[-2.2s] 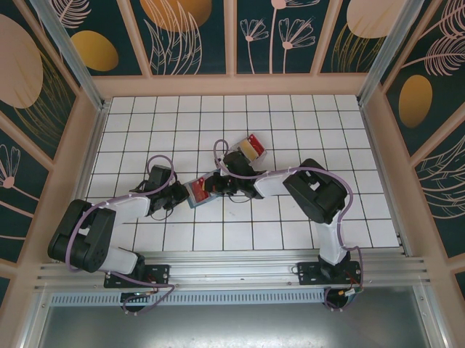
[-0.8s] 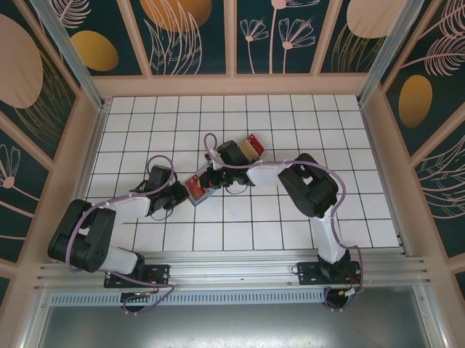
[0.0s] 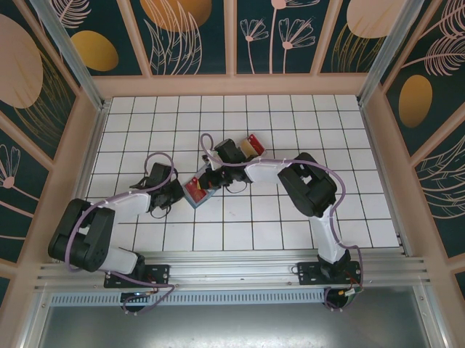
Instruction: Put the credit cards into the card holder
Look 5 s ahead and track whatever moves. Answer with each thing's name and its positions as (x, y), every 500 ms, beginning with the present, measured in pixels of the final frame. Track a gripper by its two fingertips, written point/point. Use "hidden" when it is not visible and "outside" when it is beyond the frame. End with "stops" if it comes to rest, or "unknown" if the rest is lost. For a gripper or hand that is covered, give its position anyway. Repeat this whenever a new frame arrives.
robot's left gripper: (178, 194)/(179, 193) (180, 192)/(180, 192) (180, 191)/(181, 191) (181, 191)/(181, 190) (181, 190)/(181, 190) (181, 190)/(181, 190) (181, 190)/(182, 190) (182, 190)/(182, 190) (181, 191)/(181, 191) (165, 187)/(165, 187) (163, 184)/(163, 184)
robot's right gripper: (199, 187)/(199, 187) (198, 188)/(198, 188) (201, 185)/(206, 184) (220, 164)/(228, 164) (229, 166)/(237, 165) (227, 169)/(232, 169) (226, 169)/(227, 169) (188, 178)/(188, 178) (186, 181)/(187, 181) (182, 193)/(182, 193) (177, 200)/(183, 199)

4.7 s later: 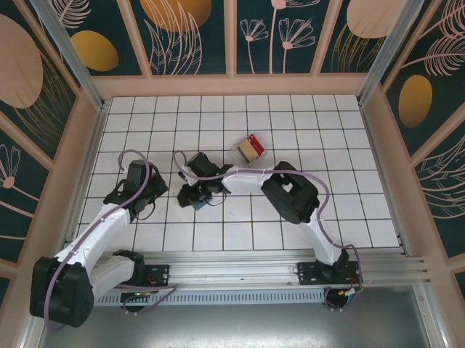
blue card holder: (198, 191) (198, 191) (198, 191) (197, 191) (196, 191) (200, 187) hidden hidden (216, 194) stops
robot's left gripper: (160, 184)/(160, 184) (166, 184)/(167, 184) (184, 179)/(185, 179) (186, 196)/(187, 195) (187, 196)/(187, 196) (181, 196)/(184, 193) (180, 195)/(184, 193) (180, 195)/(183, 192) (180, 194)/(183, 191) (191, 189)/(195, 186) (203, 185)/(207, 184)
robot's right gripper: (180, 203)/(181, 203) (176, 188)/(184, 187) (208, 178)/(216, 177) (204, 189)/(214, 188) (195, 194)/(200, 194) (216, 178)/(220, 178) (243, 164)/(248, 162) (220, 194)/(228, 189) (207, 190)/(219, 184) (235, 171)/(243, 171) (235, 179)/(241, 179)

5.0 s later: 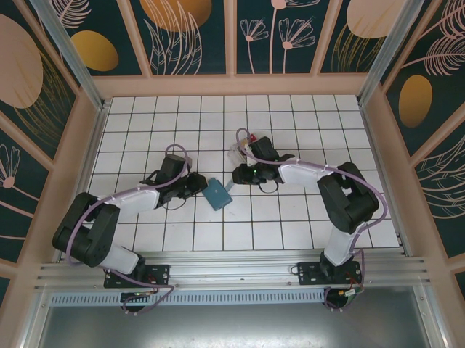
robot's right gripper: (235, 179)/(241, 179) (233, 179)/(238, 179) (233, 180)/(235, 180) (223, 184)/(224, 184) (218, 188)/(219, 188) (218, 190)/(219, 190) stops

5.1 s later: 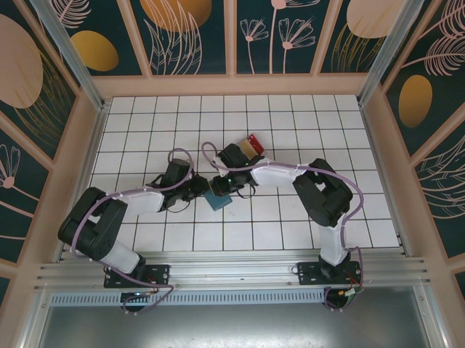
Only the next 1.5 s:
robot's left gripper: (205, 187)/(208, 185) (183, 164)/(197, 157) (132, 167)/(156, 152) (106, 178)/(130, 163)
robot's right gripper: (216, 191)/(218, 191) (223, 169)/(234, 166) (309, 126)/(332, 135) (333, 150)/(355, 162)

